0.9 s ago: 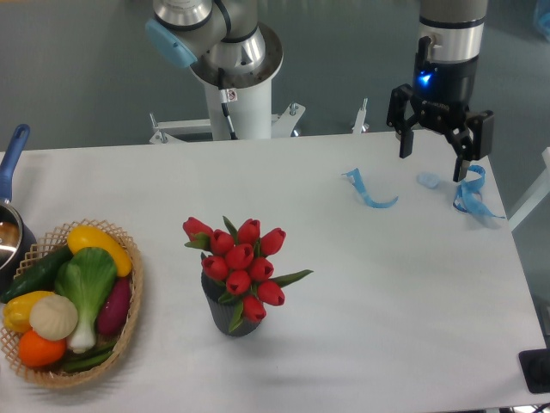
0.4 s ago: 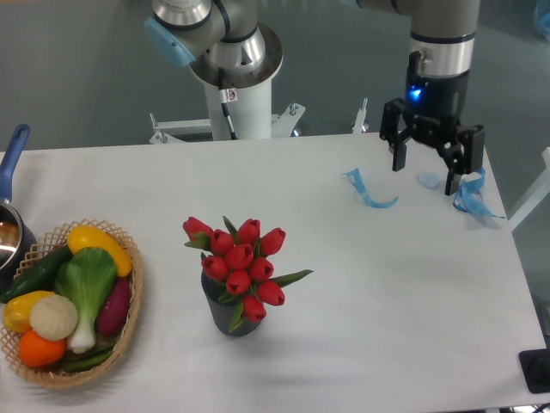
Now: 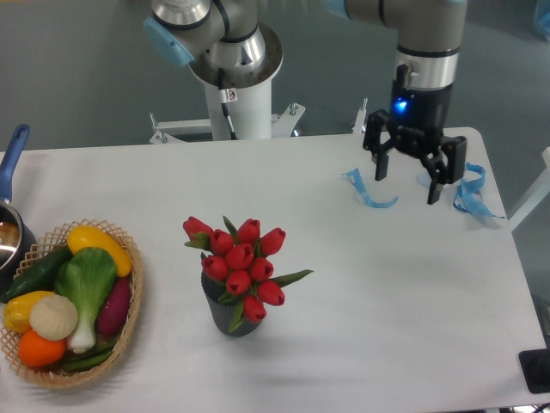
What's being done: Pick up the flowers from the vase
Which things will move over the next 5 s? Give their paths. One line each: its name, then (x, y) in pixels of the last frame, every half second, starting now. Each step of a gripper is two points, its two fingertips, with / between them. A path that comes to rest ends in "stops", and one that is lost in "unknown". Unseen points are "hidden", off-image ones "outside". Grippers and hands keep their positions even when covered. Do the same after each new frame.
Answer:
red tulip bouquet: (242, 268) (242, 268) (242, 268) (242, 268) (242, 268) (241, 269) (239, 272) (240, 256) (257, 239) (277, 219) (293, 193)
gripper: (433, 201)/(384, 179) (384, 212)/(339, 187) (331, 235)/(285, 206) (284, 253)/(242, 219) (267, 278)/(227, 240) (257, 289)/(224, 256) (247, 283)/(231, 268) (243, 271)/(229, 259) (254, 251)/(239, 239) (277, 242)/(259, 231) (282, 211)/(262, 200)

